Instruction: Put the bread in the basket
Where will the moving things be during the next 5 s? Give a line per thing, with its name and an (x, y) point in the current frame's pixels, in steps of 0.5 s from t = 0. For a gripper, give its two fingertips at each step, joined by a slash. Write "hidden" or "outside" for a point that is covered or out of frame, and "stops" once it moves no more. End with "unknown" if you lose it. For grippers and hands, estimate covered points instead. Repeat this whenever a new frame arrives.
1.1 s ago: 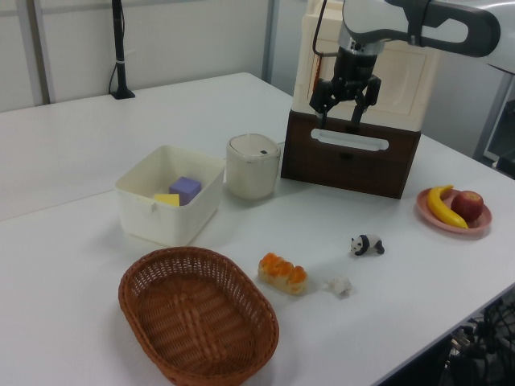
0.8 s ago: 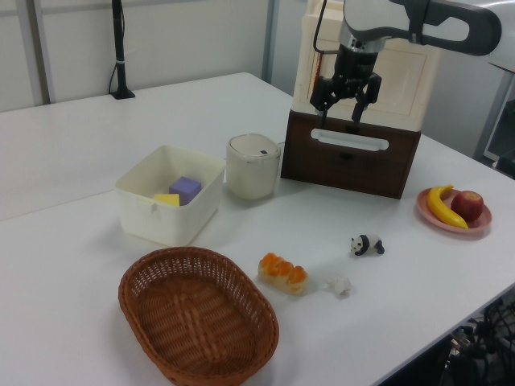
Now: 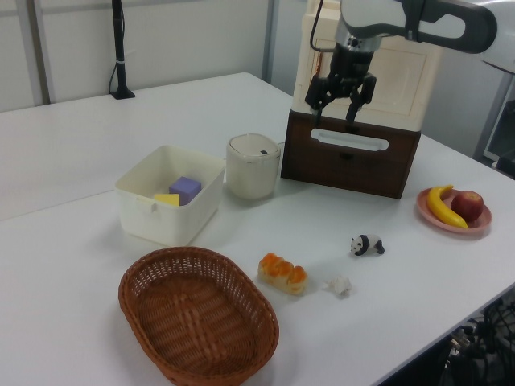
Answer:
bread roll: (282, 274) (282, 274) (282, 274) (282, 274) (282, 275) (277, 262) (272, 231) (251, 235) (219, 281) (205, 322) (204, 323)
gripper: (348, 123)/(315, 126) (306, 180)/(277, 190) (306, 228)/(281, 244) (299, 258)/(278, 279) (296, 265)/(277, 288) (285, 270)/(281, 275) (281, 224)/(278, 226) (258, 229)/(255, 232) (221, 275)/(211, 287) (208, 255)/(179, 282) (273, 185)/(242, 204)

